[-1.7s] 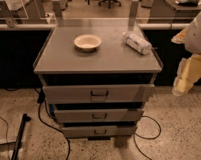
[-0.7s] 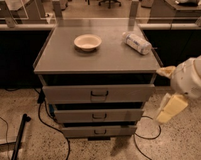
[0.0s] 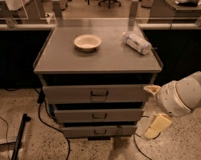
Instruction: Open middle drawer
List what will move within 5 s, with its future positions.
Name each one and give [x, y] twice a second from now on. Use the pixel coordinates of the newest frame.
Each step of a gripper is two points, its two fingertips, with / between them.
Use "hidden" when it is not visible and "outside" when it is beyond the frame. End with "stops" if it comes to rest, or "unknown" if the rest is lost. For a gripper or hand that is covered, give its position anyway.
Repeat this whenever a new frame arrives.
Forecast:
robot gripper: [144, 88]/[144, 138] [139, 91]/[137, 137] [134, 95]/[130, 137] [129, 98]/[124, 137] [127, 103]/[119, 138] [124, 103]/[117, 137] [122, 105]/[114, 136] [120, 107]/[112, 135] [119, 106]/[111, 134] [118, 105]/[110, 131] [117, 103]/[109, 128]

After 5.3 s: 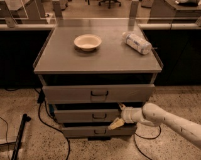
gray drawer with black handle: [99, 114] [99, 114] [99, 114] [99, 116] [98, 119] [98, 119] [99, 118] [99, 118] [99, 118] [99, 119] [99, 121]
robot gripper: [118, 103]/[109, 128] [118, 104]/[110, 130] [118, 105]/[109, 127] [115, 108]/[110, 122] [112, 115]/[111, 121] [112, 114]/[111, 120] [112, 114]/[111, 119] [114, 110]/[110, 120] [115, 108]/[110, 123] [116, 111]/[111, 124] [115, 117]/[113, 123]

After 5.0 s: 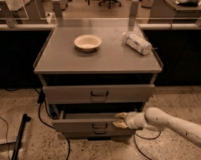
gray drawer with black handle: [99, 121] [99, 121] [99, 122] [99, 121] [99, 121] [99, 122] [99, 126] stops
robot gripper: [115, 117]/[113, 123] [114, 118]/[113, 124] [114, 119]/[113, 124] [115, 118]/[113, 124] [115, 115]/[112, 123] [116, 118]/[114, 125] [118, 126]/[116, 132] [118, 124]/[116, 130] [118, 123]/[116, 130] [118, 122]/[116, 130] [122, 116]/[115, 136]

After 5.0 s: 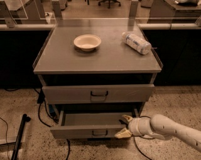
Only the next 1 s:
gray drawer with black handle: [98, 124] [98, 126] [98, 132]
robot gripper: [122, 116]/[115, 136] [124, 124]/[119, 137] [128, 136]/[126, 142]

